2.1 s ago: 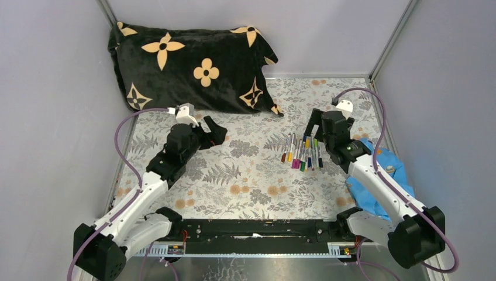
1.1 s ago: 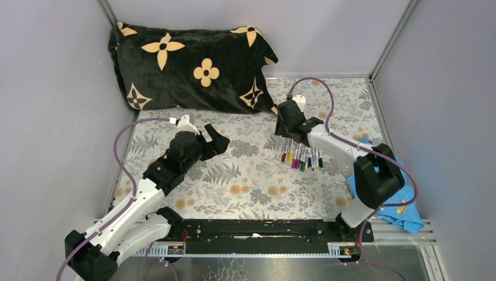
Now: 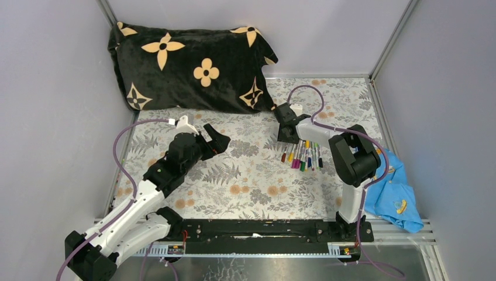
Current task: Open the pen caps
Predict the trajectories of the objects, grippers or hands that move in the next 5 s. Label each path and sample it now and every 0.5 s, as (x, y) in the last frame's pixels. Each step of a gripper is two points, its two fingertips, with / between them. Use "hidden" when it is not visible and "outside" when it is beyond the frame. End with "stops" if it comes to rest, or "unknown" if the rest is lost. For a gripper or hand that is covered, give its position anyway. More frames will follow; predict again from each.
white pen body with brown tip: (286, 147) (279, 146) (272, 146) (265, 145) (263, 149) (260, 150) (260, 152) (258, 152) (255, 144) (262, 138) (272, 151)
brown pen cap: (284, 158) (277, 157) (271, 157) (265, 157) (264, 161) (261, 162) (259, 165) (257, 167) (252, 171) (250, 181) hidden
blue cloth: (389, 189) (387, 188) (385, 187) (383, 186) (383, 186) (383, 185) (381, 183) (381, 183) (382, 184) (384, 186) (387, 188)
robot's left gripper: (213, 144)/(229, 138) (213, 147)/(230, 140) (232, 154)/(246, 151) (255, 166)/(266, 167) (262, 164)/(269, 165) (265, 166)/(267, 166) (264, 169)/(264, 169) (264, 172)/(264, 172) (258, 183)/(258, 183) (251, 168)/(251, 168) (220, 163)/(220, 163)
robot's right gripper: (284, 140)/(291, 141) (287, 140)/(287, 140) (278, 134)/(278, 134) (264, 135)/(264, 135) (262, 141)/(262, 141) (259, 142)/(259, 142) (260, 145)/(261, 145) (256, 151)/(256, 151) (254, 136)/(254, 136) (263, 126)/(263, 126) (274, 145)/(274, 145)

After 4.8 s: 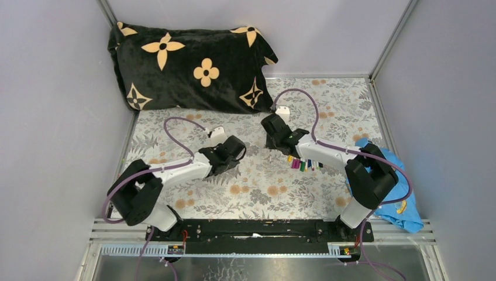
white pen body with brown tip: (270, 148) (275, 155) (278, 158) stops
white pen body with yellow tip: hidden hidden hidden (292, 146) (292, 146) (292, 146) (292, 146) (292, 146) (283, 148) (272, 151) (261, 154)
yellow pen cap: (290, 157) (290, 157) (290, 157) (290, 157) (290, 157) (290, 157) (290, 157) (289, 156) (282, 159) (272, 163) (262, 167)
robot's left gripper: (231, 160)/(231, 160) (215, 165)/(221, 164) (210, 164)/(223, 160) (212, 157)/(227, 151) (217, 154)/(232, 149) (218, 153)/(234, 149) (218, 153)/(234, 149) (218, 153)/(234, 149) (220, 155)/(236, 150) (238, 156)/(251, 154) (251, 164)/(262, 163)
robot's right gripper: (271, 141)/(271, 141) (278, 151)/(278, 151) (276, 152)/(281, 152) (284, 140)/(291, 141) (287, 141)/(293, 142) (288, 140)/(294, 141) (291, 142)/(297, 143) (290, 142)/(295, 143) (292, 142)/(292, 142) (279, 141)/(279, 141) (261, 149)/(261, 149)

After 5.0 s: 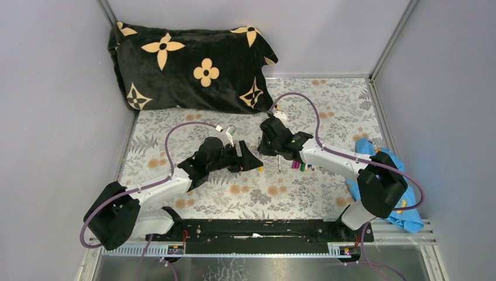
white pen body with yellow tip: (260, 154) (255, 154) (251, 154) (251, 155) (250, 155) (250, 156) (249, 156) (261, 136) (270, 128) hidden (285, 158)
yellow pen cap: (261, 168) (256, 169) (253, 169) (252, 170) (251, 171) hidden hidden hidden hidden (224, 174) (223, 173)
robot's left gripper: (252, 164)/(263, 163) (254, 166)/(261, 165) (257, 167)/(257, 167) (257, 169)/(257, 169) (257, 170)/(257, 170) (258, 171)/(258, 171) (255, 169)/(255, 169) (250, 172)/(250, 172) (235, 179)/(235, 179) (219, 171)/(227, 167) (215, 170)/(227, 165)
robot's right gripper: (260, 149)/(260, 149) (254, 149)/(254, 149) (252, 149)/(252, 149) (250, 151)/(250, 151) (249, 153)/(250, 153) (246, 155)/(249, 155) (245, 152)/(246, 153) (255, 132)/(255, 132) (266, 122)/(267, 122) (278, 144)/(279, 144) (283, 154)/(284, 154)

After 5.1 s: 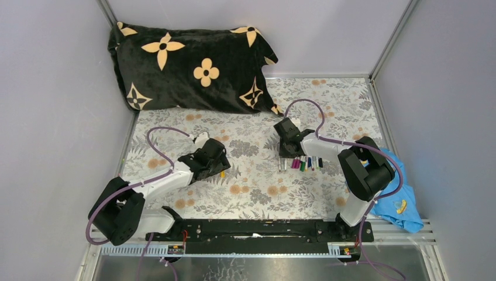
white pen body with magenta tip: (297, 152) (297, 152) (297, 152) (297, 152) (297, 152) (296, 152) (293, 151) (281, 151) (267, 152) (258, 155) (255, 156)
magenta pen cap: (294, 164) (294, 164) (294, 164) (294, 164) (294, 164) (293, 164) (291, 163) (280, 163) (267, 165) (258, 170) (255, 171)
robot's left gripper: (215, 169)/(227, 163) (215, 167)/(228, 160) (217, 164)/(231, 158) (219, 161)/(232, 156) (219, 161)/(232, 156) (219, 162)/(232, 157) (220, 162)/(233, 156) (237, 164)/(248, 161) (253, 166)/(260, 164) (256, 171)/(263, 169) (258, 169)/(262, 168)
robot's right gripper: (284, 155)/(285, 155) (283, 154)/(290, 155) (290, 149)/(297, 150) (292, 149)/(299, 150) (292, 149)/(298, 150) (293, 149)/(297, 150) (294, 148)/(294, 148) (283, 141)/(283, 141) (263, 149)/(263, 149) (255, 150)/(255, 150) (254, 151)/(254, 151)

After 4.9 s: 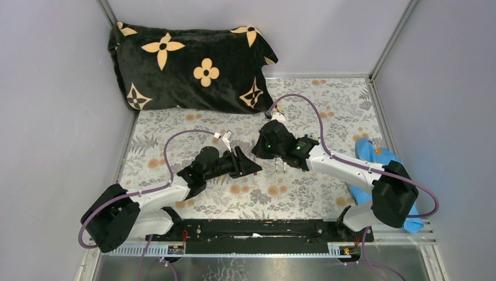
white pen body with magenta tip: (255, 156) (254, 155) (253, 156) (253, 156) (253, 156) (253, 156) (251, 151) (259, 126) hidden hidden hidden
robot's left gripper: (257, 169)/(262, 167) (259, 168)/(259, 168) (259, 170)/(259, 170) (259, 169)/(259, 169) (259, 169)/(259, 169) (259, 168)/(259, 168) (257, 167)/(257, 167) (252, 195)/(252, 195) (245, 171)/(245, 171) (226, 174)/(232, 172) (224, 174)/(235, 170)
robot's right gripper: (254, 151)/(254, 151) (253, 150)/(253, 150) (250, 154)/(252, 154) (249, 155)/(252, 155) (250, 153)/(255, 153) (252, 151)/(252, 151) (247, 149)/(247, 149) (256, 114)/(257, 114) (271, 140)/(272, 140) (276, 147)/(276, 147) (279, 156)/(280, 155)

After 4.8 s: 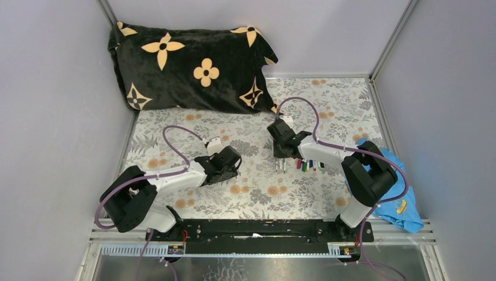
white pen body with magenta tip: hidden hidden hidden hidden hidden (234, 158) (252, 157) (266, 157) (273, 158) (276, 158) (278, 158)
robot's left gripper: (223, 175)/(233, 171) (226, 170)/(237, 166) (226, 161)/(235, 157) (215, 155)/(223, 152) (219, 155)/(222, 153) (226, 152)/(226, 152) (254, 149)/(254, 149) (270, 151)/(270, 151) (274, 152)/(274, 152) (273, 153)/(277, 152) (269, 153)/(276, 152)
robot's right gripper: (278, 153)/(279, 153) (278, 157)/(282, 156) (277, 151)/(283, 151) (277, 142)/(284, 142) (279, 140)/(286, 140) (286, 141)/(292, 141) (300, 147)/(306, 147) (301, 150)/(306, 151) (299, 151)/(304, 152) (299, 149)/(304, 150) (298, 147)/(303, 148)

